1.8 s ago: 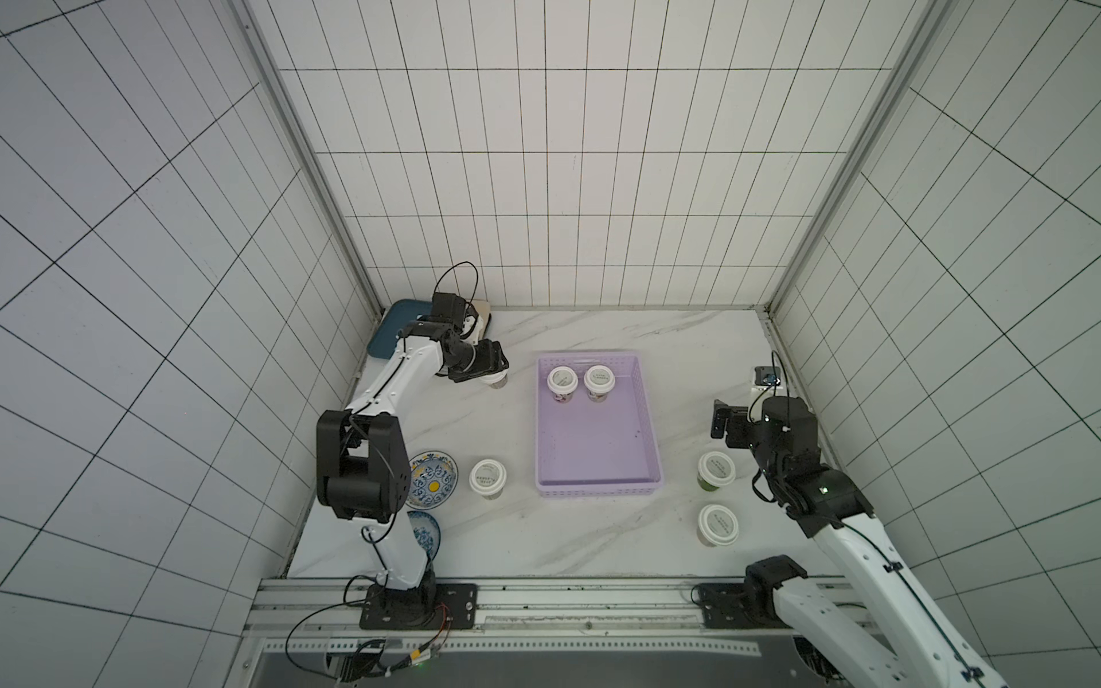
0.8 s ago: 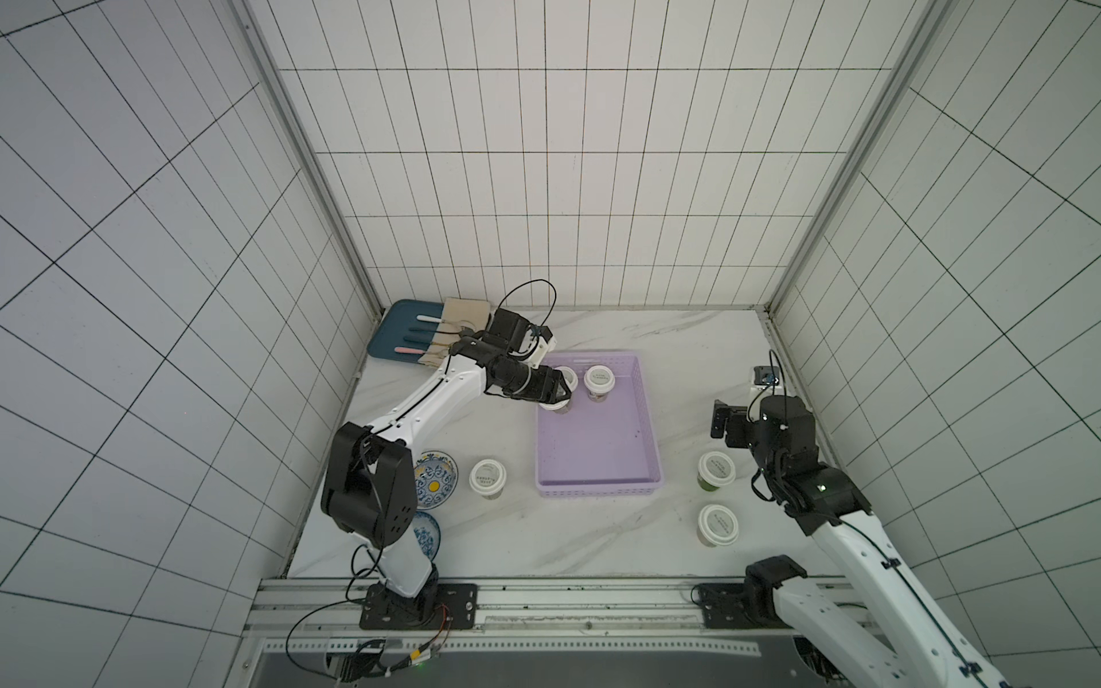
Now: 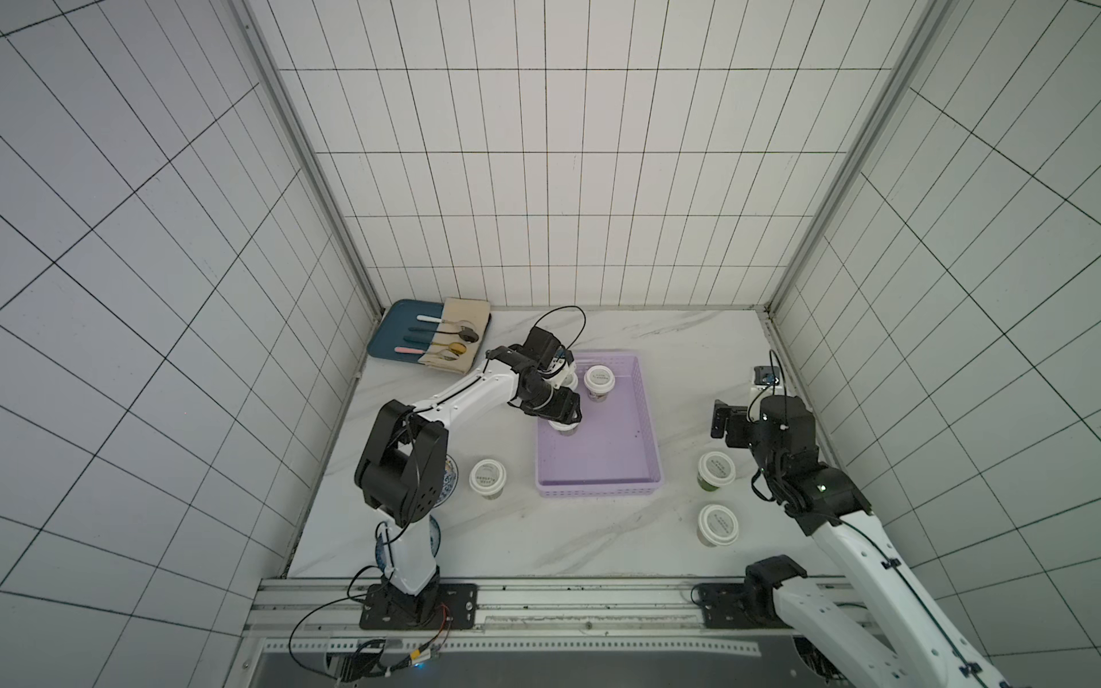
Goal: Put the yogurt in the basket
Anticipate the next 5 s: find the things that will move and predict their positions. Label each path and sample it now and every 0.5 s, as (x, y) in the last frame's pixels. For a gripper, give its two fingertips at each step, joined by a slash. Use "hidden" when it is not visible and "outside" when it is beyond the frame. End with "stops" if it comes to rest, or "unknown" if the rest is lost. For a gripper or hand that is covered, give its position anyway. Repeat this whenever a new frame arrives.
robot's left gripper: (554, 413)/(580, 419) (554, 415)/(580, 421) (551, 414)/(582, 422) (544, 401)/(578, 411) (518, 390)/(555, 397) (496, 383)/(534, 388) (466, 379)/(504, 377) (455, 377)/(493, 372) stops
robot's right gripper: (717, 402)/(768, 405) (717, 402)/(769, 404) (718, 402)/(769, 404) (717, 402)/(769, 404) (713, 409)/(763, 412) (712, 416)/(760, 427) (714, 434)/(758, 455) (710, 444)/(750, 470) (703, 455)/(741, 484) (699, 452)/(733, 479) (699, 461)/(728, 485)

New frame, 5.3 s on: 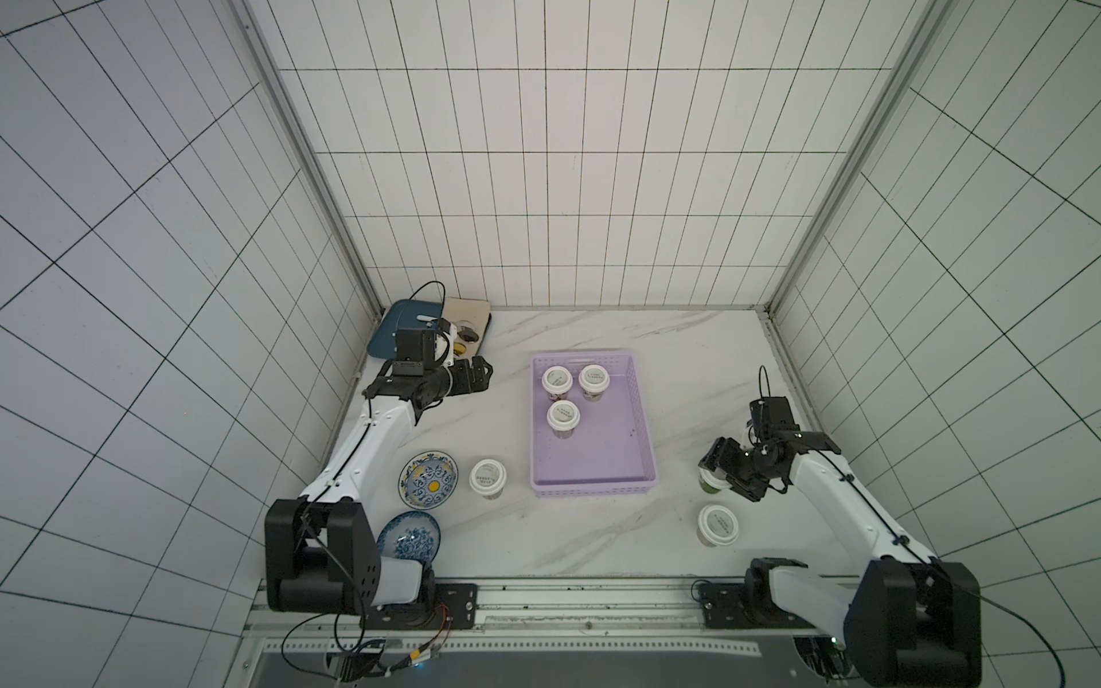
green yogurt cup with white lid: (716, 473) (716, 466) (702, 430) (650, 408) (612, 408) (601, 411) stops
robot's right gripper: (700, 462)/(728, 484) (702, 457)/(728, 477) (686, 423)/(713, 439) (635, 397)/(662, 408) (597, 402)/(624, 409) (586, 409)/(612, 416) (582, 409)/(608, 416) (581, 411)/(609, 419) (585, 404)/(619, 412) (610, 394)/(647, 403) (662, 379)/(703, 391)

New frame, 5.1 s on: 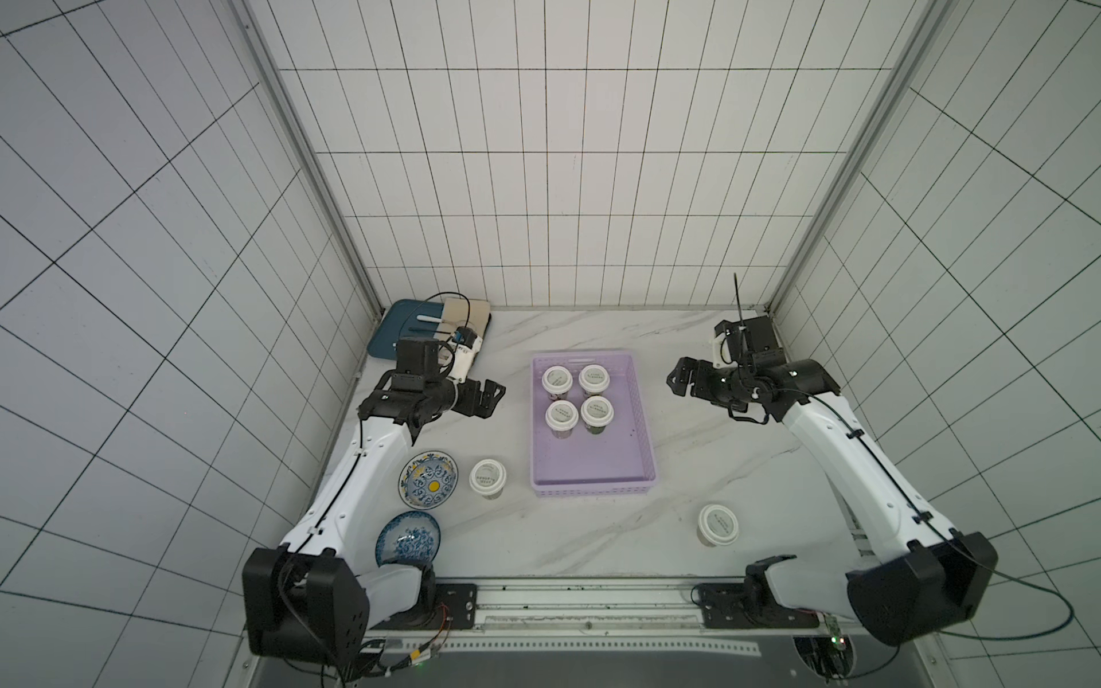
white-lidded yogurt cup: (489, 478) (489, 478) (489, 478) (489, 478) (489, 478) (489, 478) (490, 480) (494, 471) (497, 444) (538, 432) (559, 445)
robot's left gripper: (467, 378)/(503, 391) (474, 402)/(506, 425) (473, 434)/(501, 461) (468, 454)/(495, 481) (473, 466)/(498, 493) (476, 474)/(500, 500) (478, 475)/(499, 496) (480, 478)/(498, 495) (488, 442)/(506, 459) (531, 428)/(546, 447) (553, 439)/(567, 458)
robot's right gripper: (669, 380)/(710, 392) (708, 389)/(756, 395) (722, 405)/(773, 409) (726, 415)/(779, 417) stops

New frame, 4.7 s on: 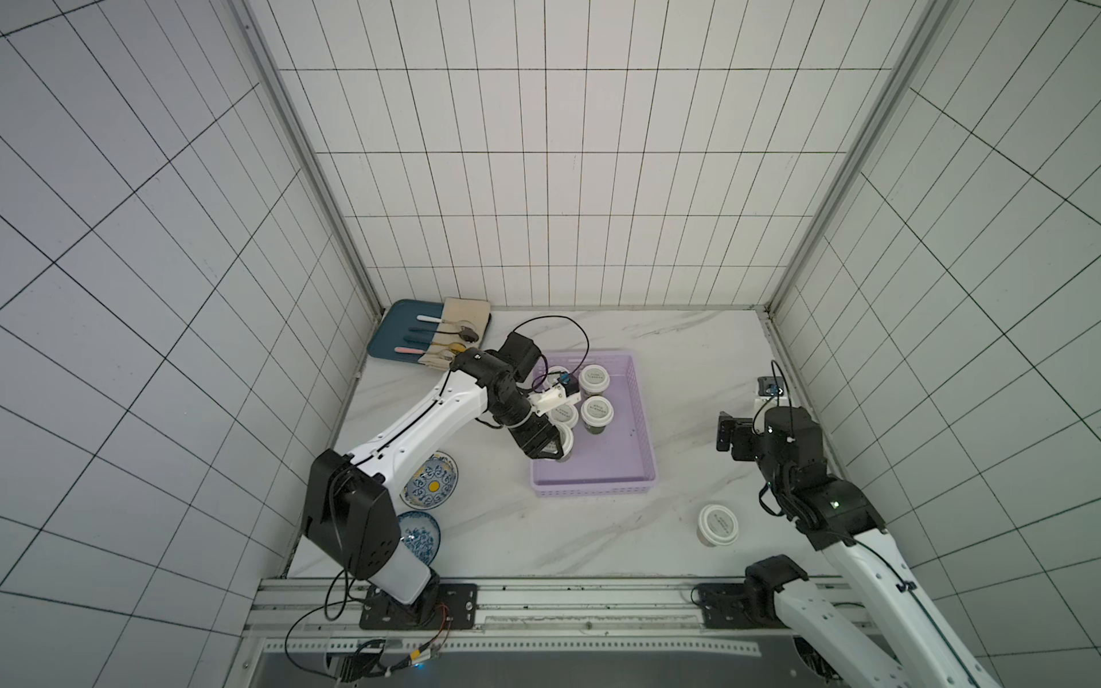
robot's left gripper: (545, 436)/(559, 456) (555, 442)/(570, 461) (555, 451)/(570, 470) (552, 453)/(568, 474) (549, 440)/(569, 467) (540, 407)/(568, 436) (495, 383)/(531, 391) (467, 375)/(504, 375) stops
robot's right gripper: (722, 415)/(775, 415) (722, 414)/(775, 415) (721, 415)/(773, 416) (720, 415)/(773, 415) (720, 415)/(773, 415) (717, 420)/(770, 420) (715, 442)/(764, 457) (709, 480)/(753, 506) (706, 505)/(751, 534) (698, 512)/(738, 540) (697, 518)/(730, 541)

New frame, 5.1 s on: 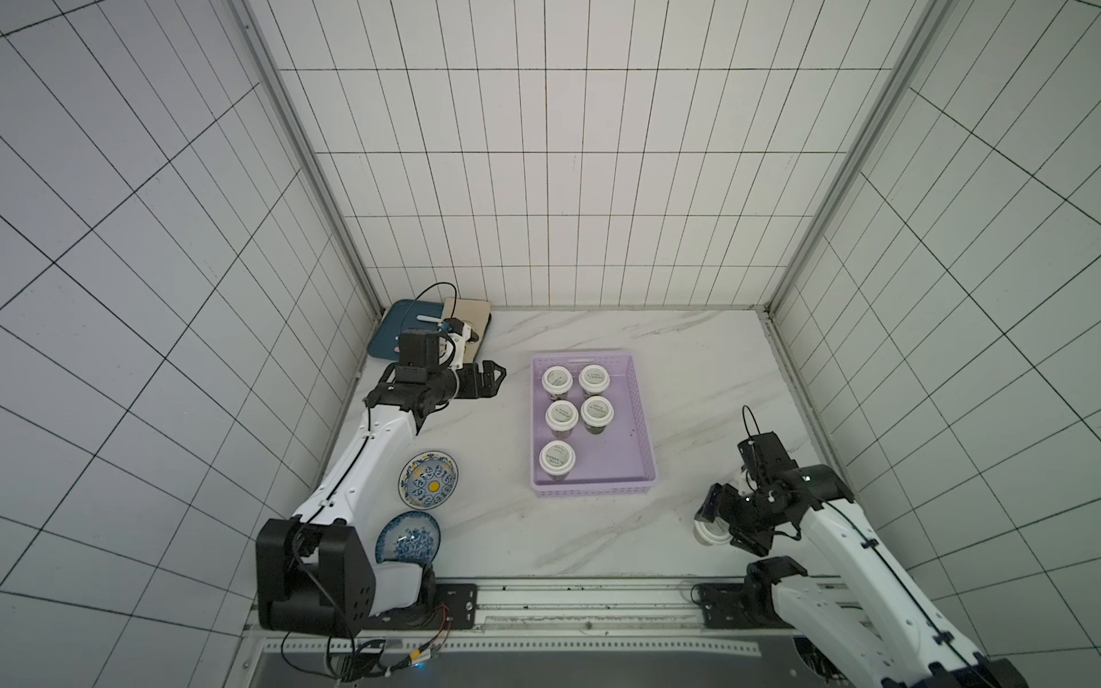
white-lidded yogurt cup: (714, 525) (712, 523) (714, 523) (716, 522) (718, 520) (722, 501) (697, 457) (640, 430) (614, 438) (599, 445) (600, 451)
robot's right gripper: (696, 518)/(729, 541) (694, 516)/(729, 541) (696, 516)/(729, 539) (699, 514)/(732, 537) (700, 513)/(732, 535) (704, 493)/(738, 514) (683, 453)/(715, 467) (625, 428)/(656, 432) (597, 443)/(628, 440) (585, 450)/(614, 446) (584, 454)/(613, 450)

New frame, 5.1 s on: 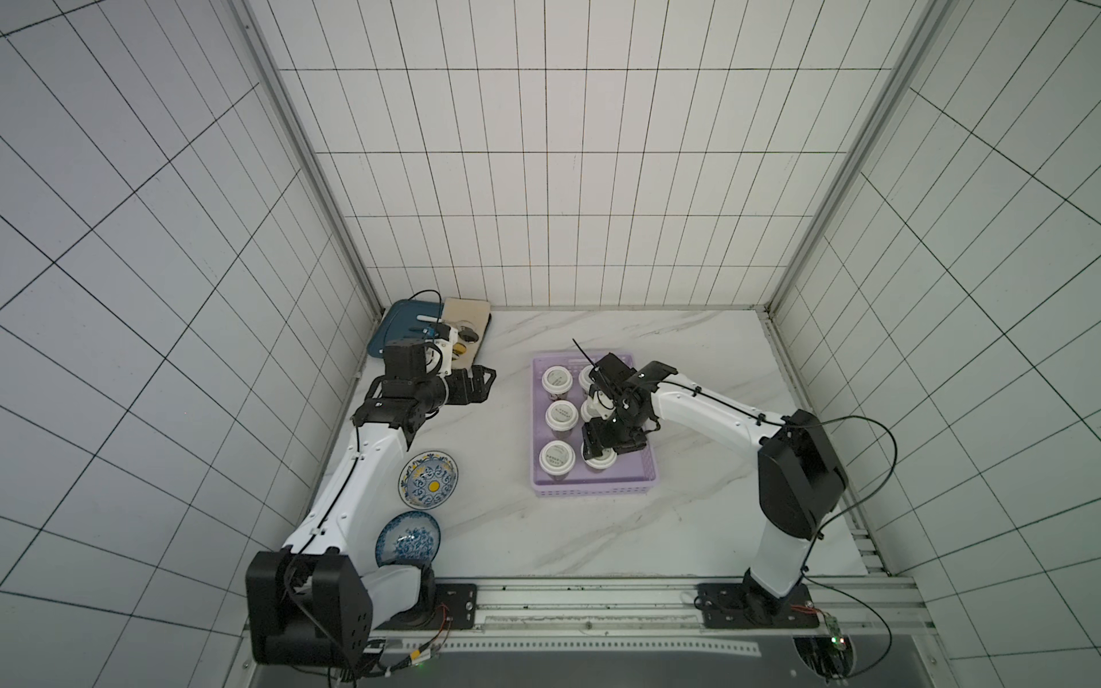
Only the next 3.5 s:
robot's left gripper: (456, 374)/(494, 373) (457, 374)/(494, 374) (456, 375)/(493, 374) (443, 374)/(483, 373) (435, 375)/(475, 377) (441, 386)/(479, 388) (427, 386)/(467, 384) (416, 391)/(456, 384)
robot's right gripper: (585, 458)/(614, 453) (583, 461)/(617, 455) (593, 444)/(633, 436) (645, 399)/(690, 396) (704, 385)/(755, 384) (738, 391)/(790, 397) (745, 390)/(793, 403) (740, 393)/(786, 406)

